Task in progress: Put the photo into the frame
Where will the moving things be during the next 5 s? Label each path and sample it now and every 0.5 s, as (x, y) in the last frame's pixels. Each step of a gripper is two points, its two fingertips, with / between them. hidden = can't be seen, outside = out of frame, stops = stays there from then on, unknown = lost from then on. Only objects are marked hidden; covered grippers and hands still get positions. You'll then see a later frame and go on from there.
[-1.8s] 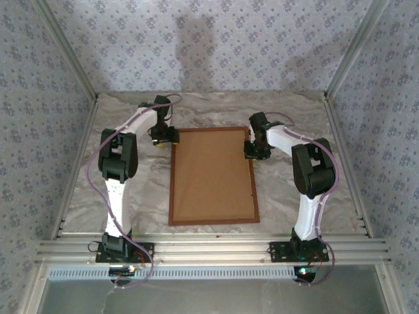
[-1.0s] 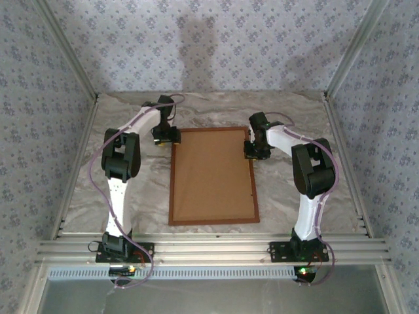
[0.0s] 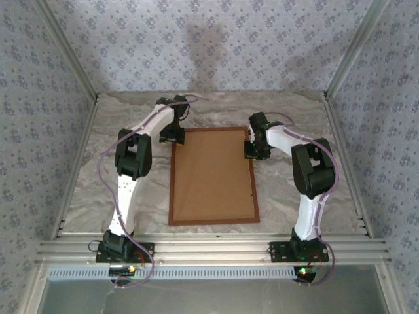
robot's left gripper: (167, 145)/(179, 146) (168, 145)/(180, 146) (154, 144)/(168, 143) (155, 177)/(169, 174) (159, 177)/(173, 174) (161, 176)/(175, 174) (165, 175)/(178, 175) (165, 174)/(178, 174) (157, 159)/(172, 158) (149, 191)/(164, 187) (158, 199)/(172, 194)

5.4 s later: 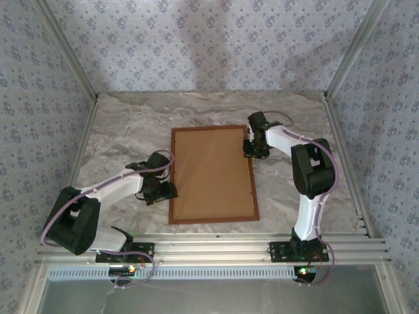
wooden picture frame: (211, 173) (211, 173) (211, 173) (213, 173) (213, 173) (212, 174) (211, 175) (211, 175) (211, 173) (218, 159) (219, 155)
robot's left gripper: (159, 201)/(173, 197) (156, 200)/(171, 197) (157, 201)/(172, 198) (164, 201)/(179, 201) (164, 197)/(178, 198) (166, 182)/(182, 181) (162, 183)/(175, 178) (168, 178)/(180, 174) (171, 173)/(184, 169) (186, 131)/(198, 129) (159, 156)/(180, 150)
robot's right gripper: (247, 156)/(250, 156) (246, 156)/(250, 156) (246, 156)/(249, 156) (248, 155)/(251, 155) (248, 155)/(251, 155) (247, 157)/(250, 157) (243, 151)/(258, 152) (245, 184)/(260, 185) (240, 187)/(253, 189) (231, 185)/(244, 187) (249, 132)/(270, 136)

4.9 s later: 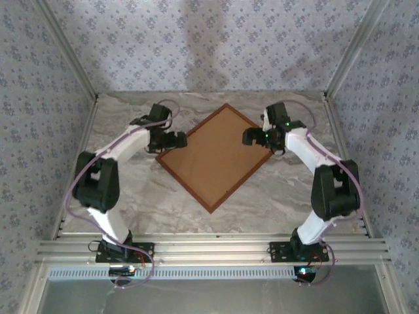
wooden picture frame: (219, 155) (219, 155) (219, 157) (212, 169) (211, 169) (211, 169) (212, 169) (213, 169) stops
robot's left gripper: (162, 148)/(183, 144) (162, 169)/(181, 160) (164, 165)/(183, 156) (158, 157)/(177, 149) (156, 150)/(175, 144) (156, 172)/(170, 169) (159, 175)/(165, 174) (161, 175)/(164, 174) (165, 173)/(167, 172) stops
robot's right gripper: (246, 141)/(267, 144) (251, 128)/(270, 128) (256, 140)/(270, 141) (254, 170)/(268, 173) (253, 152)/(273, 158) (258, 148)/(276, 152) (257, 149)/(275, 151) (262, 145)/(277, 145) (267, 152)/(281, 151) (266, 149)/(279, 148) (264, 151)/(277, 149)

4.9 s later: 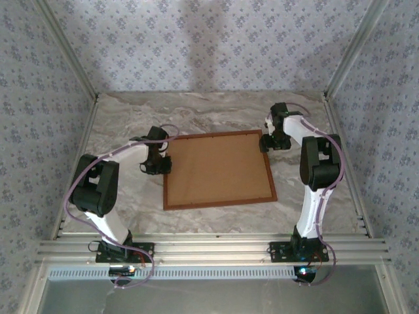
robot's right gripper: (264, 151)/(278, 149) (262, 152)/(276, 148) (258, 153)/(272, 148) (258, 151)/(272, 148) (270, 159)/(286, 158) (272, 179)/(287, 179) (272, 185)/(287, 185) (270, 186)/(285, 186) (267, 187)/(282, 186) (273, 181)/(289, 182) (270, 187)/(286, 187)

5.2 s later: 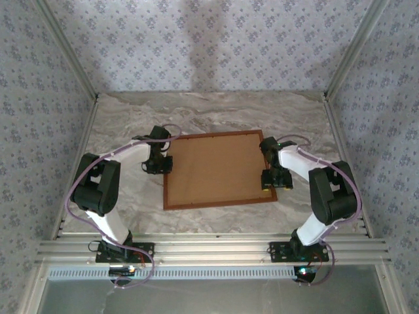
robot's left gripper: (165, 172)/(167, 172) (165, 172)/(167, 172) (165, 172)/(166, 172) (165, 172)/(166, 172) (157, 172)/(172, 172) (147, 161)/(166, 159) (147, 163)/(161, 160) (149, 163)/(163, 160) (150, 163)/(163, 161) (152, 164)/(166, 162) (156, 163)/(170, 162)
robot's right gripper: (268, 189)/(284, 188) (269, 186)/(285, 186) (270, 186)/(285, 187) (268, 186)/(283, 186) (263, 160)/(276, 160) (265, 161)/(269, 162) (265, 171)/(267, 171) stops

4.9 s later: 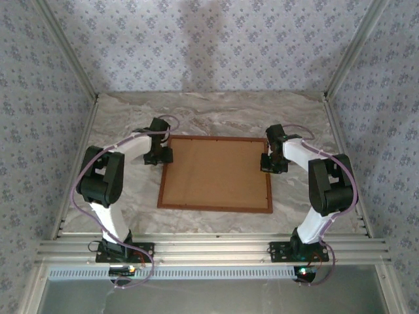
robot's left gripper: (155, 163)/(169, 162) (157, 163)/(172, 162) (161, 162)/(176, 163) (163, 163)/(181, 163) (152, 162)/(171, 159) (143, 182)/(162, 179) (141, 192)/(160, 188) (144, 194)/(163, 191) (144, 191)/(164, 188) (142, 189)/(161, 187) (146, 191)/(164, 189)

